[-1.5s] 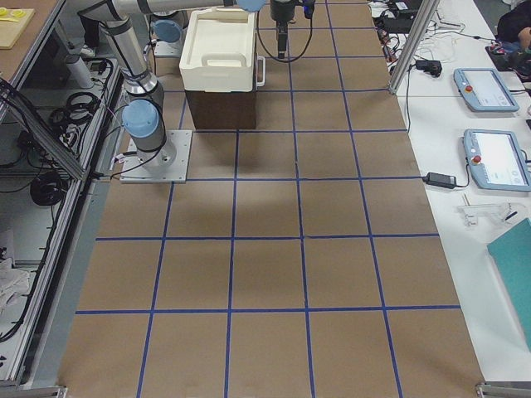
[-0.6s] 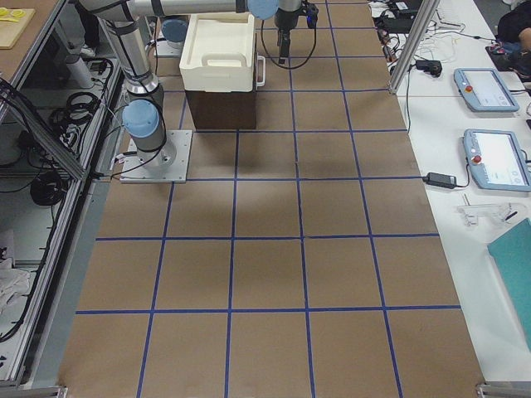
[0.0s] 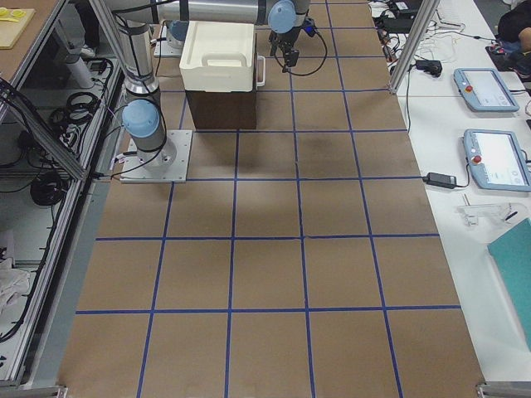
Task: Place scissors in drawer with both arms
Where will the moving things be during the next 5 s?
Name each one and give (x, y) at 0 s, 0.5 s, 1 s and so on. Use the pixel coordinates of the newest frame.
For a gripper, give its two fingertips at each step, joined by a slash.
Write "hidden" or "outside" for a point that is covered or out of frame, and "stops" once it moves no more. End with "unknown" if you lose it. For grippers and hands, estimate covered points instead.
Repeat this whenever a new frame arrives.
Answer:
wooden drawer with white handle: (236, 73) (236, 73) (236, 73) (236, 73) (236, 73) (237, 73) (237, 73) (240, 73) (247, 74) (253, 74) (260, 75)
robot's left gripper: outside outside outside (298, 8)/(284, 6) (296, 12)/(282, 11) (293, 12)/(280, 11) (292, 13)/(282, 12) (292, 15)/(282, 14) (292, 16)/(283, 16) (291, 16)/(285, 15) (294, 9)/(288, 9)
robot's right gripper: (272, 57)/(284, 72) (265, 60)/(284, 71) (267, 62)/(287, 70) (269, 65)/(289, 71) (265, 68)/(284, 74) (260, 72)/(277, 79) (260, 74)/(274, 80) (264, 76)/(276, 80) (271, 77)/(283, 80) (279, 78)/(291, 80) (286, 80)/(297, 82)

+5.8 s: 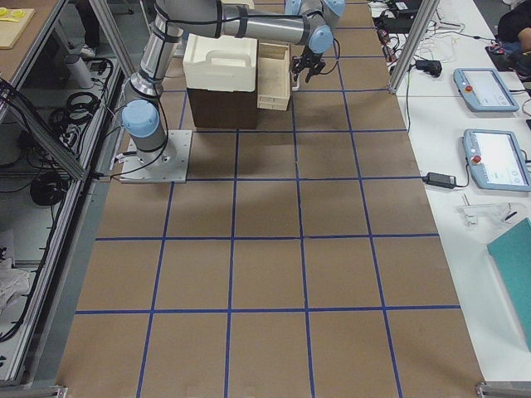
wooden drawer with white handle: (269, 75) (272, 76) (275, 77) stops
robot's left gripper: outside outside outside outside outside outside (302, 2)/(294, 3) (299, 12)/(291, 12) (296, 28)/(288, 28) (293, 51)/(285, 51) (288, 61)/(280, 62)
robot's right gripper: (295, 81)/(305, 82) (299, 83)/(309, 84) (303, 83)/(313, 84) (305, 83)/(314, 84) (306, 83)/(316, 83) (303, 77)/(321, 77) (305, 67)/(326, 66) (303, 55)/(326, 57) (287, 53)/(308, 62) (285, 51)/(297, 65) (287, 49)/(291, 65)

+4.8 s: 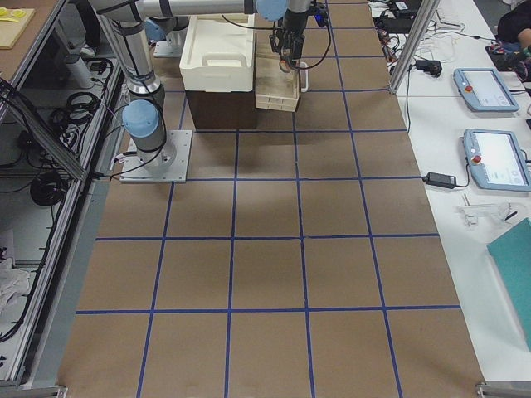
orange-handled scissors: (289, 61) (284, 65) (279, 69) (275, 73) (275, 75) stops
robot's left gripper: (290, 59)/(282, 59) (284, 65)/(276, 65) (282, 68)/(274, 68) (278, 71)/(270, 71) (280, 70)/(267, 70) (289, 56)/(270, 58) (301, 21)/(284, 24) outside outside outside outside
robot's right gripper: (287, 50)/(292, 65) (284, 48)/(287, 63) (278, 47)/(281, 63) (276, 46)/(279, 62) (277, 46)/(280, 62) (280, 49)/(282, 65) (281, 50)/(282, 66) (278, 45)/(279, 61) (279, 42)/(281, 58) stops

